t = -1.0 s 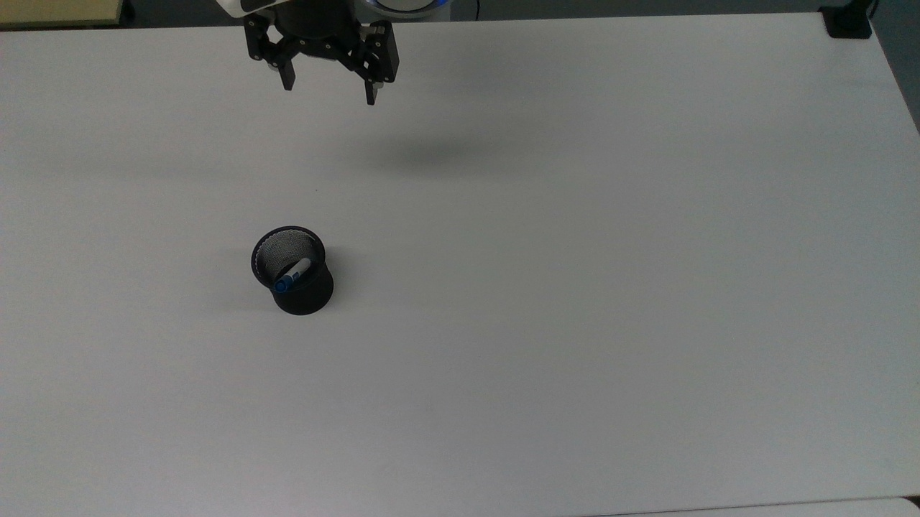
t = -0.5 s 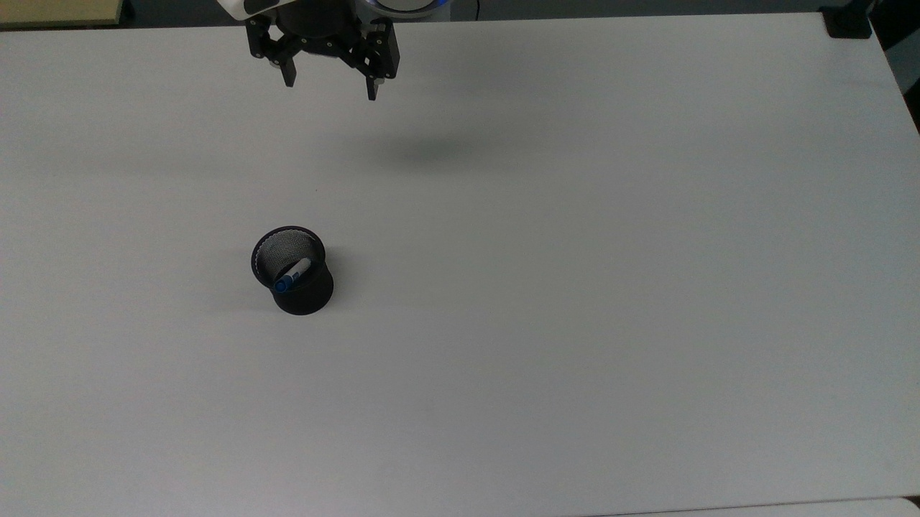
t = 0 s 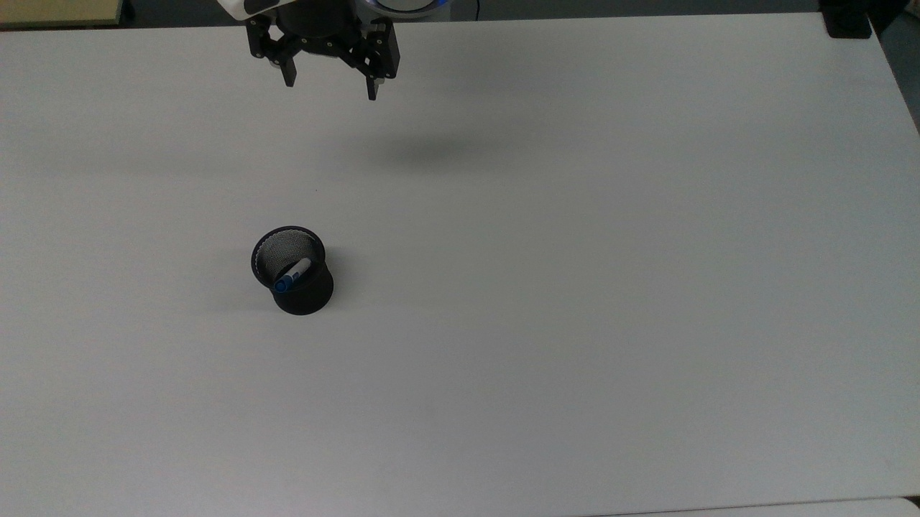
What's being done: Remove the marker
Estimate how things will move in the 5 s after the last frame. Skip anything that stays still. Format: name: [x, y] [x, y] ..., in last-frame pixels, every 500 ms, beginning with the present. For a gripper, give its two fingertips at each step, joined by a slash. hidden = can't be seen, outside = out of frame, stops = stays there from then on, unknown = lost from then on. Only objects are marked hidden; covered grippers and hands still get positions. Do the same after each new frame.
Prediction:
white marker with blue cap: [293, 276] [293, 276] [293, 276] [293, 276] [293, 276] [293, 276] [293, 276] [293, 276] [291, 276] [290, 276] [276, 267]
gripper: [296, 82]/[371, 93] [296, 82]/[371, 93] [296, 82]/[371, 92] [296, 82]/[371, 92] [275, 101]/[348, 113] [234, 179]/[301, 194] [232, 256]/[288, 269] [255, 280]/[301, 290] [264, 285]/[292, 291] [276, 289]/[289, 291] [258, 281]/[271, 284]

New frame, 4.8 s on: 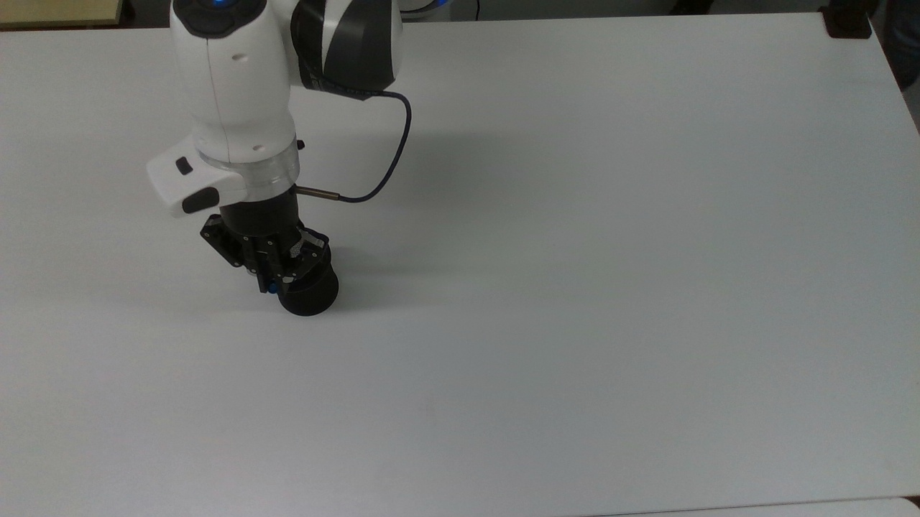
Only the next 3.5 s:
white marker with blue cap: [289, 277] [266, 253] [307, 209] [426, 182] [477, 211] [471, 238] stops
gripper: [270, 289]/[283, 291] [237, 256]/[252, 259] [283, 209]/[298, 212] [423, 197]/[437, 197] [474, 233]/[486, 234] [469, 262]/[487, 263] [461, 274]/[499, 278] [419, 226]/[491, 237]

